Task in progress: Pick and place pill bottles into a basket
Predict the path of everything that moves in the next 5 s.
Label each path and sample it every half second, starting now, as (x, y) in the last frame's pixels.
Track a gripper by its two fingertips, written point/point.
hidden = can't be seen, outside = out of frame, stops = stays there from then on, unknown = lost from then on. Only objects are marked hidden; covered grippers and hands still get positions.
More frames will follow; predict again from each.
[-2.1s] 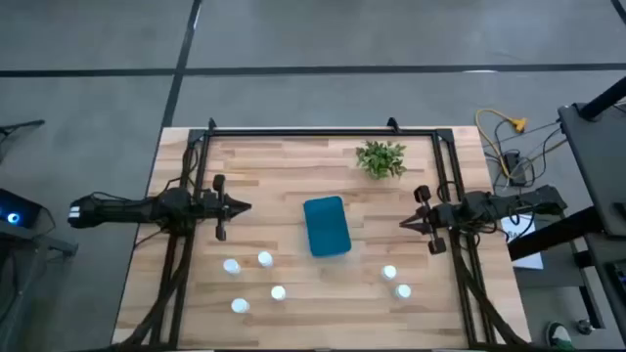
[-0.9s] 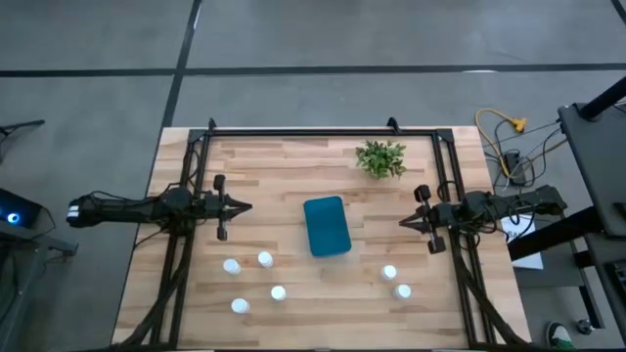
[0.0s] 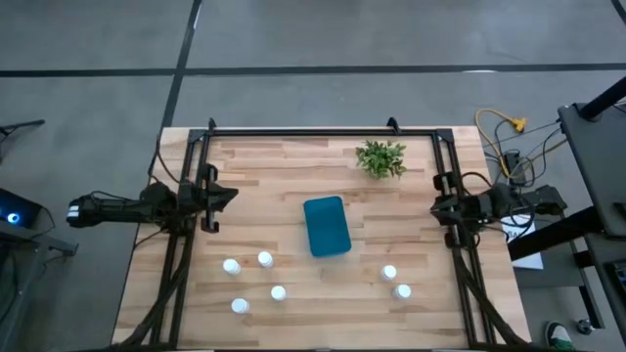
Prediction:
robot's right gripper: (432, 210)/(432, 210) (459, 209)/(459, 209) (393, 229)/(392, 229) (381, 228)/(381, 228) (387, 234)/(387, 233) (393, 258)/(393, 257) (394, 269)/(394, 269) (398, 274)/(395, 266) (398, 279)/(393, 263) (395, 281)/(390, 265) (393, 282)/(387, 267)

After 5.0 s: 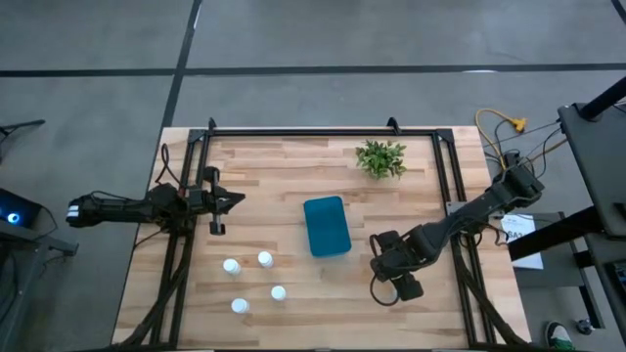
robot's right gripper: (393, 282)/(387, 267) (391, 283)/(384, 269) (389, 284)/(383, 270) (389, 282)/(384, 271) (389, 276)/(385, 266) (380, 270)/(376, 260) (368, 253)/(365, 243) (359, 233)/(356, 223) (351, 221)/(348, 211) (338, 211)/(335, 202) (332, 215)/(329, 206)

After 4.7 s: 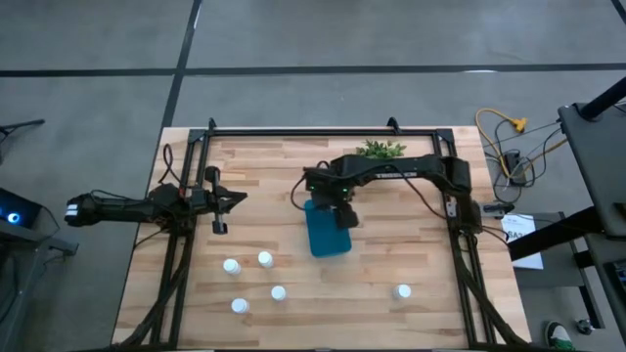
robot's right gripper: (337, 213)/(334, 204) (332, 215)/(330, 207) (333, 216)/(330, 207) (335, 217)/(331, 206) (336, 217)/(332, 206) (339, 216)/(335, 205) (339, 209)/(335, 197) (342, 212)/(338, 199) (354, 240)/(349, 227) (367, 264)/(361, 250) (380, 278)/(374, 265)

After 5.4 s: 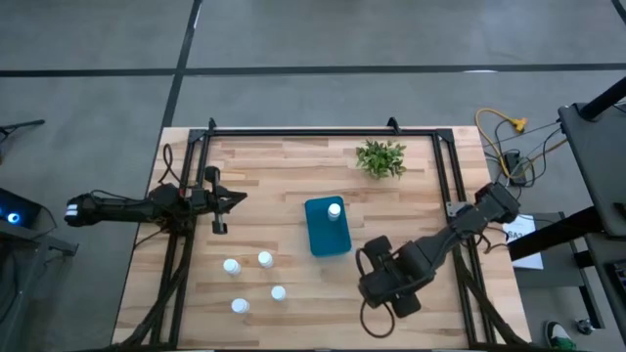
robot's right gripper: (386, 288)/(380, 273) (392, 293)/(385, 278) (399, 285)/(394, 269) (405, 288)/(405, 274) (407, 292)/(407, 278) (407, 295)/(407, 281) (404, 297)/(404, 283) (404, 298)/(403, 284) (403, 299)/(402, 285) stops

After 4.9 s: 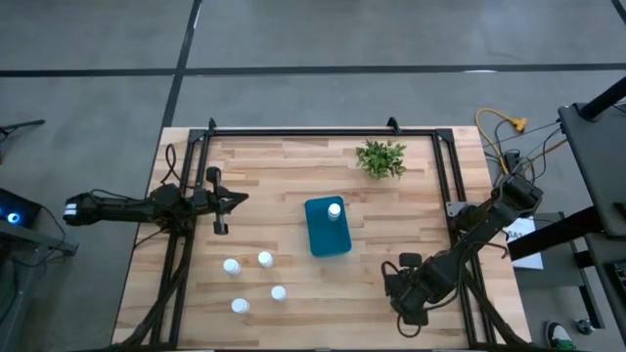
robot's right gripper: (403, 300)/(403, 290) (408, 291)/(407, 281) (402, 283)/(401, 272) (389, 264)/(387, 254) (376, 247)/(375, 237) (365, 233)/(363, 223) (348, 228)/(345, 219) (339, 226)/(336, 218) stops

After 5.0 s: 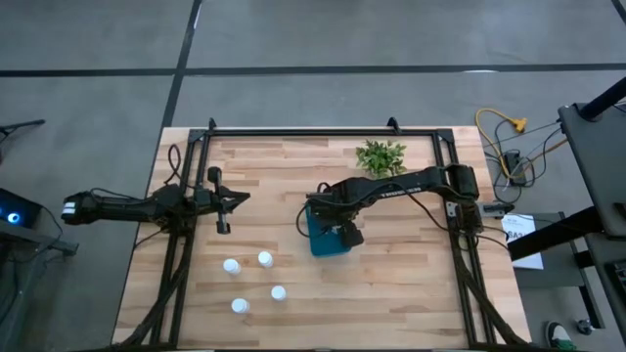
robot's left gripper: (251, 196)/(251, 196) (251, 196)/(251, 196) (251, 196)/(251, 196) (251, 197)/(251, 197) (255, 210)/(255, 210) stops
robot's right gripper: (340, 230)/(336, 218) (343, 228)/(339, 217) (336, 224)/(333, 211) (331, 237)/(326, 224) (317, 243)/(313, 230) (308, 261)/(302, 247) (298, 273)/(291, 261) (287, 296)/(279, 285) (282, 299)/(274, 287) stops

